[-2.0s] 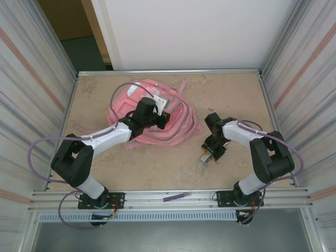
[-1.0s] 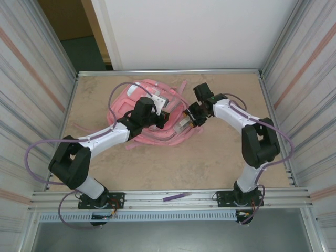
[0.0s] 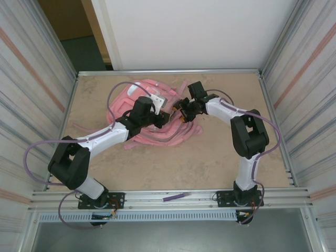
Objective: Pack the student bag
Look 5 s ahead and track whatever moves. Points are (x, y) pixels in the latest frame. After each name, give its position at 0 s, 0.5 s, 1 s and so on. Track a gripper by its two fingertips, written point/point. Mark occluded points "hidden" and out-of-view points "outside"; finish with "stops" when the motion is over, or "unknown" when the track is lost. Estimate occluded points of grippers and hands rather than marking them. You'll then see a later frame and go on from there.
robot's left gripper: (166, 112)/(170, 114) (164, 113)/(173, 117) (165, 115)/(165, 115) (161, 110)/(162, 111) (161, 113)/(162, 113) (160, 113)/(161, 114) (160, 113)/(161, 113) (157, 112)/(158, 112) (156, 114)/(163, 116) (139, 122)/(155, 127) (128, 128)/(146, 131)
robot's right gripper: (174, 108)/(180, 116) (173, 108)/(178, 115) (172, 109)/(177, 116) (172, 112)/(173, 113) (168, 115)/(170, 118) (162, 111)/(164, 113) (161, 107)/(162, 109) (169, 115)/(174, 117) (171, 128)/(179, 124) (175, 177)/(173, 165) (187, 197)/(181, 187)

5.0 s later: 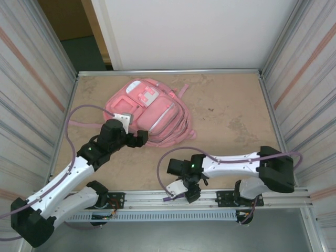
purple pen: (177, 197) (176, 196) (173, 159) (175, 143) (177, 140) (173, 139) (172, 138) (172, 139) (180, 136) (196, 125) (200, 124)
robot's left gripper: (128, 128)/(146, 131) (129, 129)/(147, 133) (137, 129)/(153, 134) (151, 130)/(162, 129) (162, 130)/(171, 127) (166, 127)/(168, 126) (167, 127)/(168, 127) (171, 129)/(172, 130) (170, 127)/(174, 130) (167, 123)/(175, 128) (167, 120)/(174, 123)
robot's right gripper: (187, 197)/(181, 187) (182, 192)/(181, 188) (180, 160)/(181, 156) (181, 146)/(183, 144) (176, 139)/(178, 137) (172, 139)/(175, 137) (170, 127)/(175, 123) (167, 139)/(169, 137) (173, 133)/(174, 132) (197, 122)/(198, 122) (197, 122)/(199, 122)

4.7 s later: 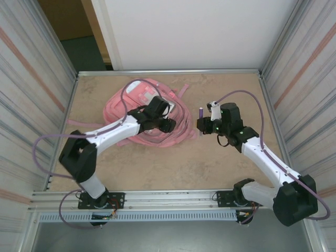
pink backpack: (149, 112) (149, 112) (150, 114) (159, 120) stops
purple pen: (201, 122) (199, 124) (195, 123) (175, 122) (172, 121) (169, 120) hidden hidden hidden hidden hidden
robot's left gripper: (165, 120)/(173, 124) (169, 120)/(170, 121) (169, 113)/(169, 113) (167, 107)/(167, 107) (169, 111)/(170, 111) (169, 113)/(169, 113) (163, 128)/(169, 129) (149, 136)/(157, 134) (152, 137)/(154, 136) (153, 136)/(153, 136) (156, 136)/(156, 135)
robot's right gripper: (198, 120)/(200, 119) (197, 123)/(199, 123) (193, 120)/(194, 121) (176, 116)/(178, 118) (169, 114)/(173, 120) (191, 109)/(194, 116) (196, 105)/(203, 110) (182, 116)/(190, 117) (181, 124)/(186, 125) (181, 126)/(184, 127) (170, 136)/(177, 135)

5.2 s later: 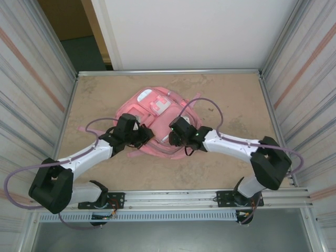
pink backpack: (158, 122) (149, 117) stops
robot's right gripper: (173, 135)/(180, 135) (169, 116)/(174, 117) (171, 113)/(178, 114) (155, 130)/(164, 134) (158, 130)/(164, 134) (158, 132)/(161, 133) (157, 131)/(163, 133) (161, 131)/(166, 132) (157, 131)/(164, 135) (164, 133)/(167, 135) (162, 132)/(170, 135)

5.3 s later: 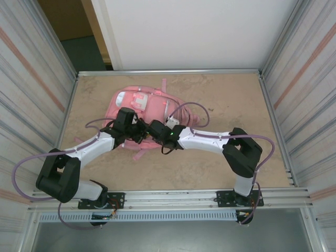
pink backpack: (149, 118) (149, 118) (148, 117) (149, 116) (151, 113) (148, 116) (146, 117) (145, 112) stops
robot's left gripper: (154, 130)/(154, 129) (153, 129)/(153, 129) (151, 129)/(151, 129) (148, 128)/(148, 128) (136, 126)/(142, 120) (137, 137)/(144, 131) (134, 132)/(135, 131) (132, 124)/(133, 123) (137, 128)/(146, 122) (139, 130)/(148, 122) (141, 132)/(149, 123)
robot's right gripper: (159, 133)/(166, 136) (164, 133)/(165, 133) (172, 131)/(173, 131) (172, 130)/(172, 130) (156, 136)/(156, 136) (148, 141)/(148, 141) (160, 138)/(160, 137) (166, 135)/(166, 135) (168, 118)/(175, 117) (161, 126)/(167, 123) (159, 126)/(161, 125)

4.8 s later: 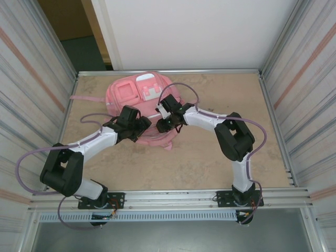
pink backpack: (144, 108) (144, 111) (144, 114) (145, 117) (149, 117) (151, 117) (153, 117) stops
robot's left gripper: (141, 133)/(149, 124) (141, 131)/(148, 122) (135, 133)/(141, 124) (132, 129)/(132, 129) (128, 123)/(128, 123) (116, 121)/(122, 112) (125, 134)/(130, 126) (128, 132)/(128, 131) (129, 132)/(130, 132) (114, 124)/(131, 119) (105, 122)/(123, 125)
robot's right gripper: (160, 127)/(165, 124) (157, 126)/(157, 126) (145, 129)/(145, 129) (151, 131)/(151, 131) (156, 127)/(156, 127) (138, 132)/(138, 132) (134, 134)/(134, 134) (136, 137)/(136, 136) (150, 134)/(151, 133) (181, 120)/(198, 116) (226, 119)/(245, 121)

